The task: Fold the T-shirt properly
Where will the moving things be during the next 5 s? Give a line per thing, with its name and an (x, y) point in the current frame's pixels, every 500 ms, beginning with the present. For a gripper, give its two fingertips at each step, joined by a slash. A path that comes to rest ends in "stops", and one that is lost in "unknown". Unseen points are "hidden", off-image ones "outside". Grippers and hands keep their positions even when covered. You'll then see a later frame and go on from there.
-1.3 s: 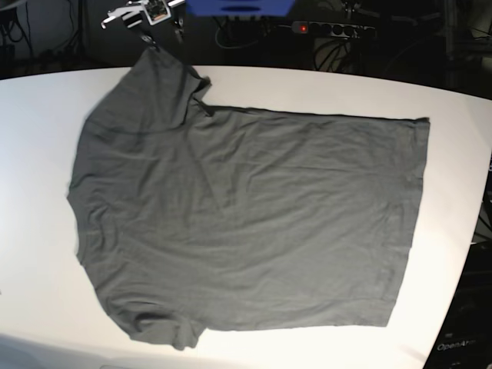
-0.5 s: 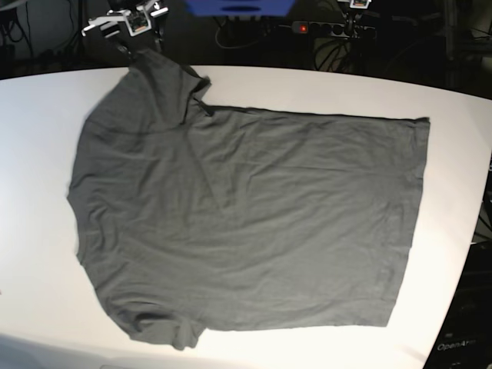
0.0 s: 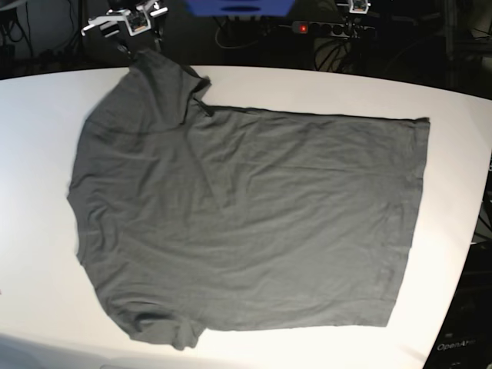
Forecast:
robot's left gripper: (347, 32)/(346, 32) (347, 36)/(346, 36) (355, 35)/(354, 35) (354, 35)/(353, 35) (353, 21)/(352, 21) outside (378, 17)/(377, 17) (430, 125)/(429, 125) (427, 133)/(427, 133) (449, 130)/(435, 129) (450, 130)/(423, 131)
robot's right gripper: (153, 50)/(130, 58) (143, 51)/(119, 58) (150, 48)/(127, 55) (144, 50)/(138, 52) (138, 63)/(137, 63) (136, 62)/(134, 63) stops

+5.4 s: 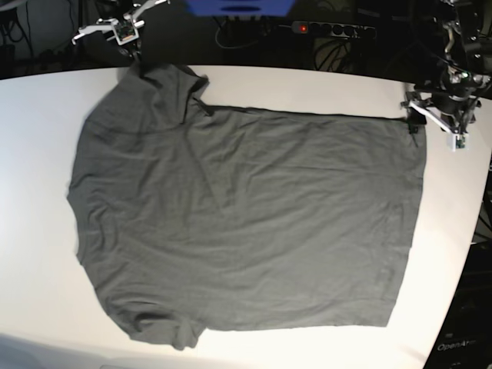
dark grey T-shirt: (235, 211) (235, 211) (235, 211) (235, 211) (235, 212) (234, 214) (236, 221) (240, 230) (238, 242) (236, 248) (237, 249)
robot's left gripper: (440, 132)/(412, 132) (428, 134)/(400, 132) (417, 141)/(415, 141) (412, 137)/(410, 137) (422, 140)/(420, 140) (422, 152)/(420, 152) (437, 171)/(435, 171) (445, 191)/(443, 191) (430, 211)/(428, 210) (423, 223)/(421, 222) (427, 233)/(425, 232)
robot's right gripper: (132, 62)/(131, 63) (132, 62)/(131, 63) (133, 57)/(132, 58) (132, 61)/(131, 61) (121, 75)/(119, 76) (119, 120)/(118, 120) (109, 159)/(108, 160) (96, 196)/(95, 196) (91, 223)/(89, 223) (97, 236)/(95, 237) (100, 245)/(98, 246)

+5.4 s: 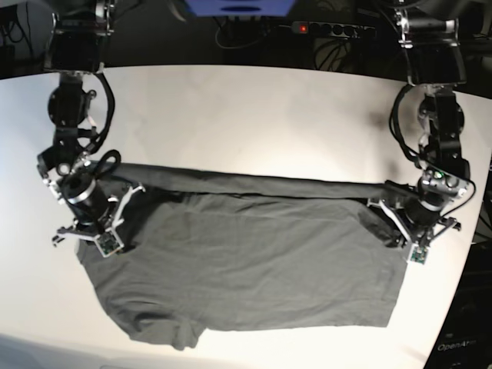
robot's left gripper: (400, 243)/(398, 243) (414, 245)/(412, 245) (420, 252)/(418, 252) (421, 257)/(419, 257) (420, 263)/(418, 262) (415, 254)/(413, 253) (417, 259)/(415, 258) (412, 258)/(411, 257) (402, 250)/(401, 249) (400, 264)/(398, 263) (401, 260)/(400, 259)
robot's right gripper: (118, 249)/(116, 250) (116, 256)/(115, 256) (102, 267)/(101, 267) (99, 264)/(98, 264) (96, 272)/(95, 273) (108, 273)/(107, 274) (104, 275)/(103, 275) (111, 273)/(110, 273) (121, 268)/(120, 269) (113, 263)/(112, 264) (113, 264)/(112, 264)

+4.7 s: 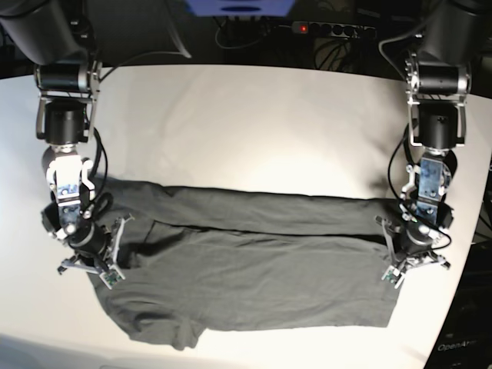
robot's left gripper: (401, 263)/(400, 262) (408, 254)/(406, 253) (408, 247)/(406, 246) (418, 266)/(416, 265) (421, 266)/(414, 262) (433, 269)/(397, 245) (426, 244)/(391, 220) (428, 246)/(392, 221) (427, 242)/(394, 219) (416, 248)/(411, 245) (412, 236)/(407, 233)
robot's right gripper: (113, 264)/(112, 265) (116, 259)/(106, 266) (123, 241)/(102, 255) (126, 227)/(105, 241) (126, 224)/(105, 238) (126, 215)/(105, 230) (115, 230)/(96, 244) (104, 224)/(103, 225) (111, 200)/(111, 201) (114, 199)/(113, 199) (114, 196)/(114, 197)

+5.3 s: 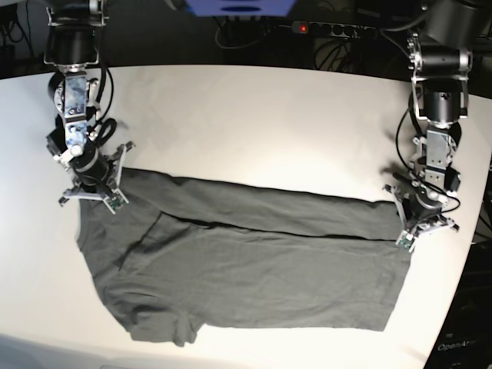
dark grey T-shirt: (232, 252) (233, 248) (233, 246) (232, 246) (232, 246) (233, 239) (234, 231) (234, 222) (233, 203) (233, 188) (234, 176)
robot's left gripper: (411, 229)/(406, 226) (408, 210)/(404, 207) (415, 188)/(410, 185) (425, 240)/(420, 237) (408, 227)/(403, 224) (399, 219)/(394, 217) (403, 196)/(399, 193) (403, 173)/(399, 171) (402, 145)/(397, 142) (403, 128)/(398, 125) (404, 113)/(400, 110)
robot's right gripper: (113, 196)/(113, 196) (109, 188)/(109, 188) (108, 185)/(107, 185) (108, 184)/(108, 185) (108, 184)/(107, 185) (108, 182)/(107, 182) (106, 179)/(105, 180) (105, 162)/(104, 162) (99, 136)/(99, 137) (98, 120)/(97, 121) (97, 105)/(96, 106)

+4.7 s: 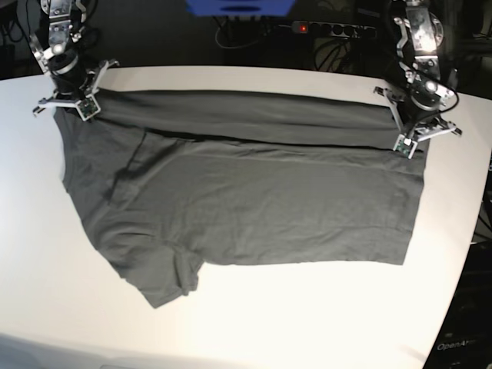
dark grey T-shirt: (232, 183) (234, 171) (234, 169) stops
robot's left gripper: (405, 125)/(400, 122) (406, 106)/(401, 103) (406, 106)/(401, 103) (406, 106)/(401, 103) (406, 107)/(401, 104) (405, 106)/(400, 103) (406, 107)/(401, 105) (406, 108)/(401, 105) (406, 108)/(401, 105) (404, 107)/(399, 103) (412, 115)/(407, 112)
robot's right gripper: (96, 109)/(96, 110) (98, 101)/(97, 102) (94, 99)/(94, 99) (91, 97)/(91, 97) (89, 104)/(89, 104) (81, 106)/(80, 106) (70, 109)/(69, 109) (57, 116)/(52, 118) (46, 114)/(34, 118) (43, 110)/(31, 114) (46, 108)/(34, 111)

